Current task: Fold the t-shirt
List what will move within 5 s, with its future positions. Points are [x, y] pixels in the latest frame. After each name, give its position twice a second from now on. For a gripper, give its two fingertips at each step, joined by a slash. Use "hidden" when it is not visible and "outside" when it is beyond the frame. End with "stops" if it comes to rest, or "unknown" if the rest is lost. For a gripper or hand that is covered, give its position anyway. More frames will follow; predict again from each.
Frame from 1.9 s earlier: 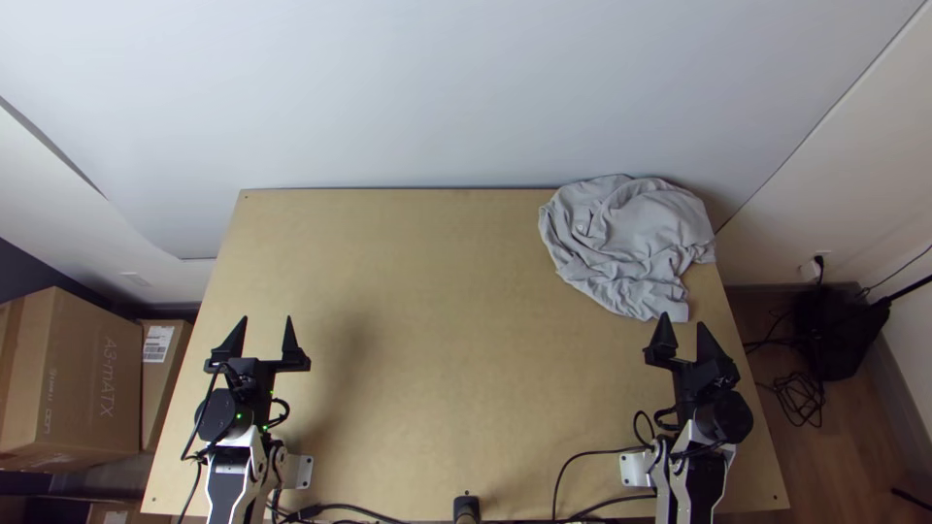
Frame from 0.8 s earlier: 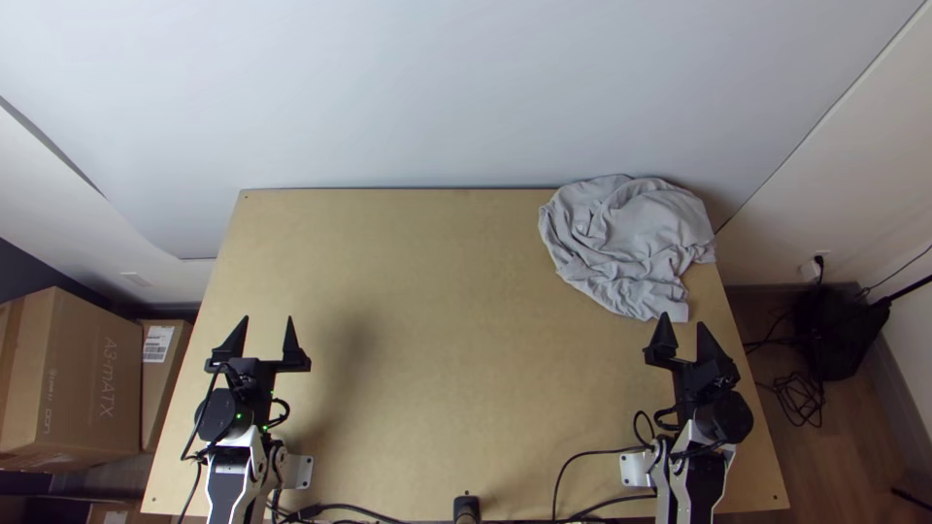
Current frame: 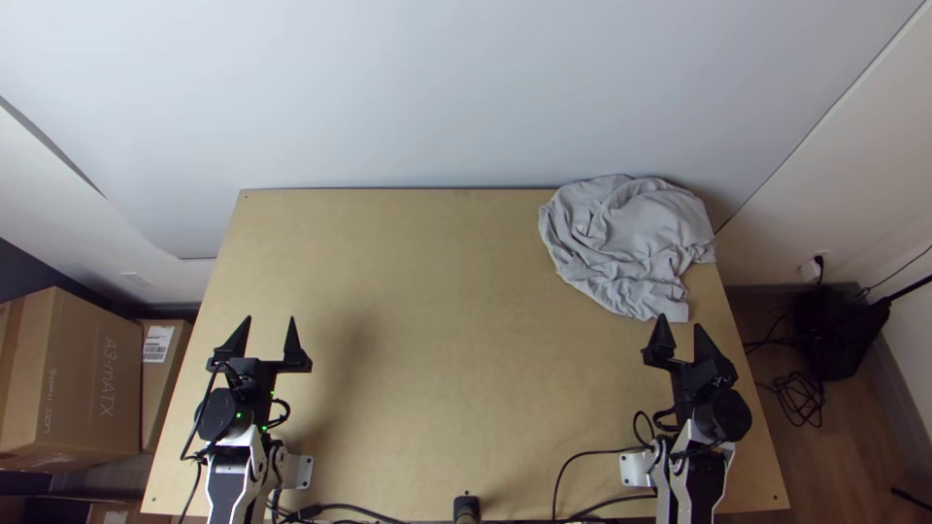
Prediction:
light gray t-shirt: [628, 242] [628, 242] [628, 242] [628, 242] [628, 242] [628, 243] [625, 243] [614, 243] [550, 258] [496, 261] [492, 257]
robot's left gripper: [253, 315]/[301, 318] [242, 302]/[293, 306] [253, 277]/[301, 281] [266, 290]/[310, 291] [266, 298]/[309, 297] [261, 298]/[304, 296] [251, 299]/[295, 296] [249, 300]/[294, 299] [258, 311]/[301, 312] [289, 330]/[321, 330] [351, 331]/[378, 343]
robot's right gripper: [661, 312]/[698, 323] [672, 290]/[716, 297] [630, 296]/[672, 298] [609, 305]/[649, 302] [601, 302]/[639, 303] [593, 309]/[630, 310] [573, 297]/[610, 294] [496, 282]/[533, 263] [396, 253]/[434, 220] [342, 152]/[391, 124] [394, 129]/[444, 109]

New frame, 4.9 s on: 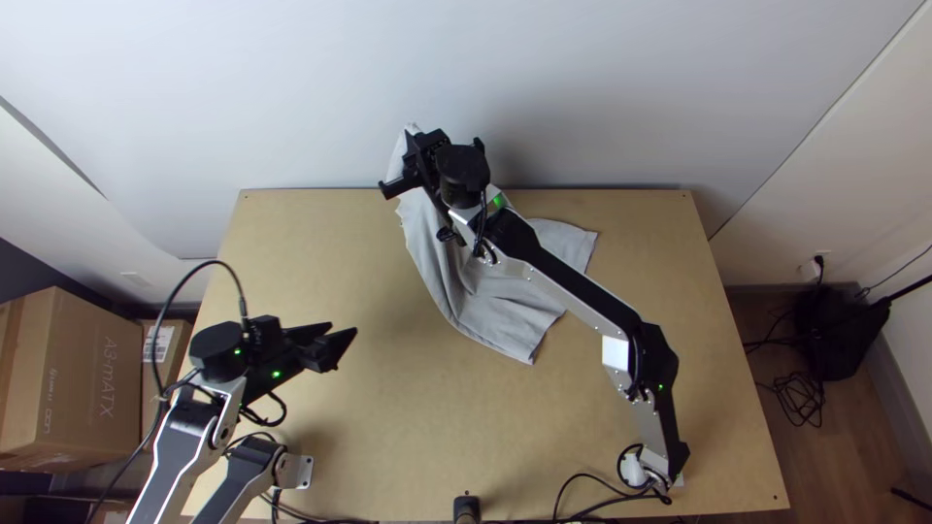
light gray t-shirt: [489, 259] [501, 249] [507, 244] [513, 242] [521, 237] [533, 233] [540, 234] [533, 246] [521, 263] stops
robot's left gripper: [333, 326]/[361, 334] [403, 338]/[429, 356] [458, 342]/[486, 362] [477, 344]/[506, 364] [489, 336]/[517, 355] [473, 323]/[503, 339] [455, 299]/[486, 311] [394, 253]/[421, 255] [418, 306]/[418, 306] [406, 301]/[436, 309] [401, 303]/[431, 316]
robot's right gripper: [384, 134]/[434, 113] [432, 99]/[486, 84] [470, 87]/[525, 75] [486, 80]/[542, 71] [501, 69]/[560, 61] [560, 67]/[621, 65] [574, 67]/[637, 66] [602, 78]/[664, 79] [599, 159]/[648, 162] [611, 168]/[658, 174] [616, 163]/[664, 170]

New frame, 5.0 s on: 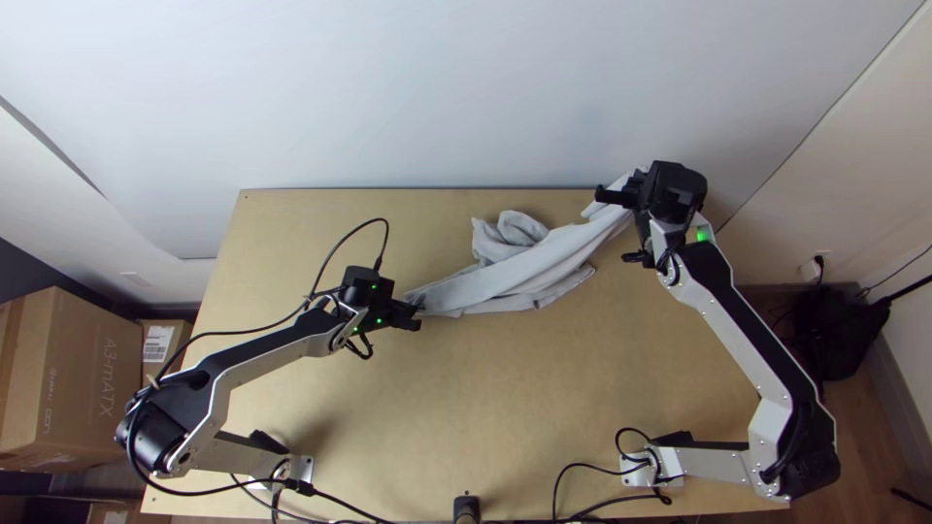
light gray t-shirt: [526, 261] [526, 261] [524, 261] [510, 257] [502, 208] [555, 290] [477, 367] [464, 373] [465, 346] [461, 317] [460, 311]
robot's left gripper: [401, 303]/[431, 316] [402, 304]/[432, 318] [400, 298]/[430, 311] [353, 257]/[389, 261] [232, 143]/[280, 141] [49, 232]/[121, 255] [160, 256]/[216, 263] [287, 278]/[323, 273] [308, 247]/[339, 239] [308, 214]/[338, 203] [283, 209]/[312, 193]
robot's right gripper: [616, 163]/[664, 170] [616, 164]/[666, 170] [620, 160]/[670, 168] [642, 175]/[696, 181] [710, 78]/[783, 88] [926, 166]/outside [713, 227]/[781, 216] [568, 253]/[610, 252] [552, 205]/[590, 209] [548, 180]/[583, 186] [615, 157]/[657, 171]

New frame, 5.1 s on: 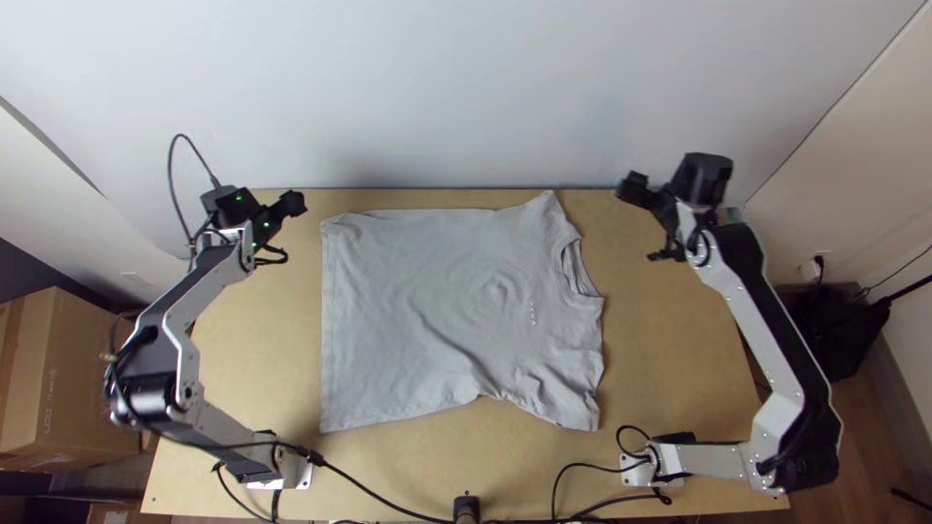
light gray t-shirt: [460, 311] [460, 311] [460, 311] [460, 311] [460, 311] [461, 311] [462, 311] [463, 308] [461, 292] [459, 262] [449, 211]
robot's left gripper: [279, 207]/[307, 190] [269, 250]/[302, 240] [285, 321]/[318, 340] [301, 335]/[329, 360] [299, 350]/[325, 379] [306, 391]/[321, 431] [319, 405]/[331, 444] [327, 396]/[341, 434] [322, 366]/[349, 389] [286, 284]/[321, 284] [231, 208]/[273, 199]
robot's right gripper: [631, 176]/[673, 193] [631, 283]/[672, 302] [605, 335]/[642, 357] [581, 377]/[620, 390] [562, 375]/[600, 384] [565, 370]/[604, 378] [566, 363]/[604, 372] [570, 354]/[609, 364] [604, 339]/[644, 352] [618, 277]/[656, 288] [628, 171]/[671, 180]

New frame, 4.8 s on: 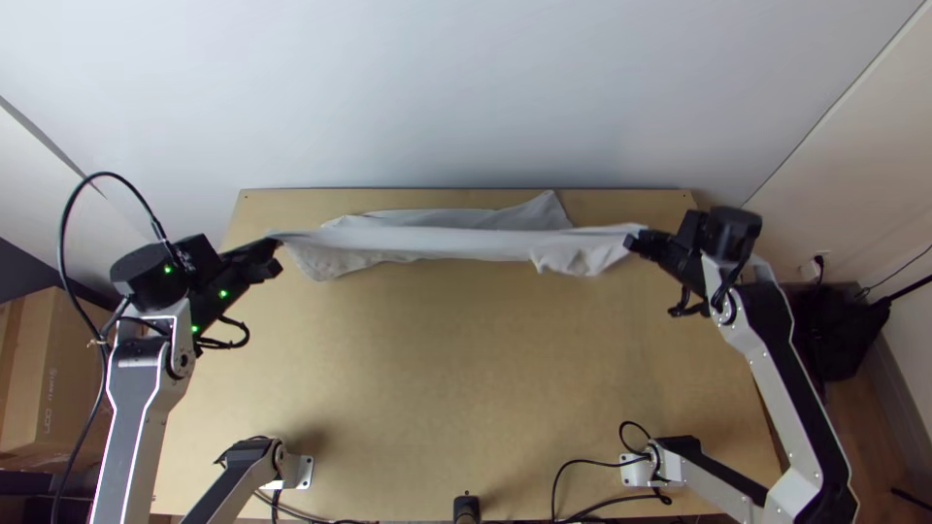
light gray t-shirt: [457, 239] [438, 168] [449, 278] [469, 434] [464, 404] [459, 373] [456, 348] [456, 331] [456, 325] [456, 330] [456, 338]
robot's left gripper: [256, 240]/[294, 234] [178, 132]/[229, 121] outside/[70, 83] outside [243, 280]/[285, 273] [282, 269]/[318, 262] [298, 240]/[331, 233] [307, 224]/[338, 215] [308, 227]/[339, 216] [308, 239]/[339, 229] [305, 267]/[336, 259]
robot's right gripper: [623, 223]/[663, 234] [643, 85]/[690, 93] [797, 25]/[852, 31] outside [602, 243]/[637, 240] [578, 247]/[608, 252] [570, 217]/[598, 226] [563, 202]/[590, 213] [562, 203]/[588, 217] [563, 208]/[591, 224] [565, 263]/[596, 277]

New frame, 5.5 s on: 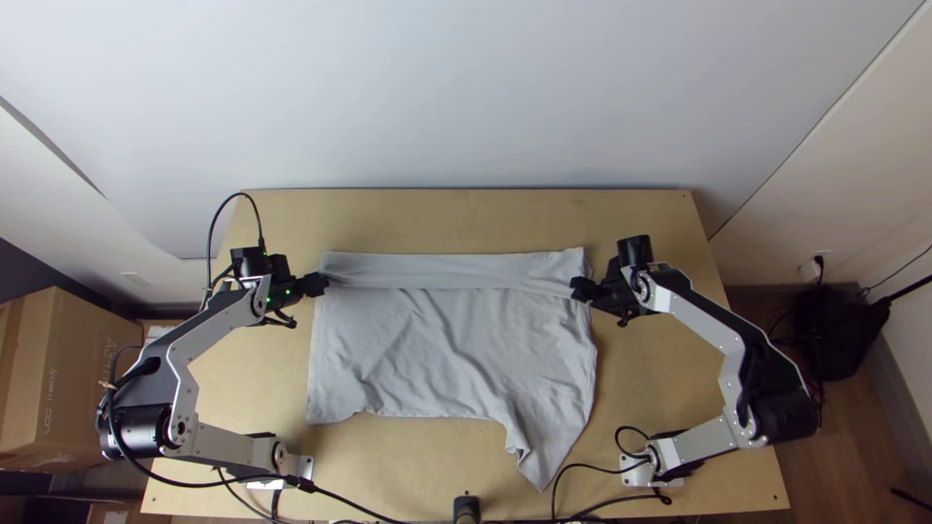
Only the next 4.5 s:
robot's left gripper: [302, 286]/[334, 279] [270, 285]/[302, 276] [275, 291]/[309, 286] [285, 289]/[319, 287] [286, 330]/[319, 346] [280, 382]/[297, 419] [307, 401]/[316, 439] [309, 403]/[323, 437] [307, 397]/[322, 428] [285, 377]/[303, 408]
robot's right gripper: [567, 291]/[599, 304] [579, 348]/[616, 367] [565, 418]/[607, 430] [557, 430]/[599, 437] [550, 442]/[591, 443] [544, 437]/[583, 436] [544, 423]/[583, 422] [546, 419]/[585, 418] [556, 394]/[595, 399] [588, 383]/[629, 389]

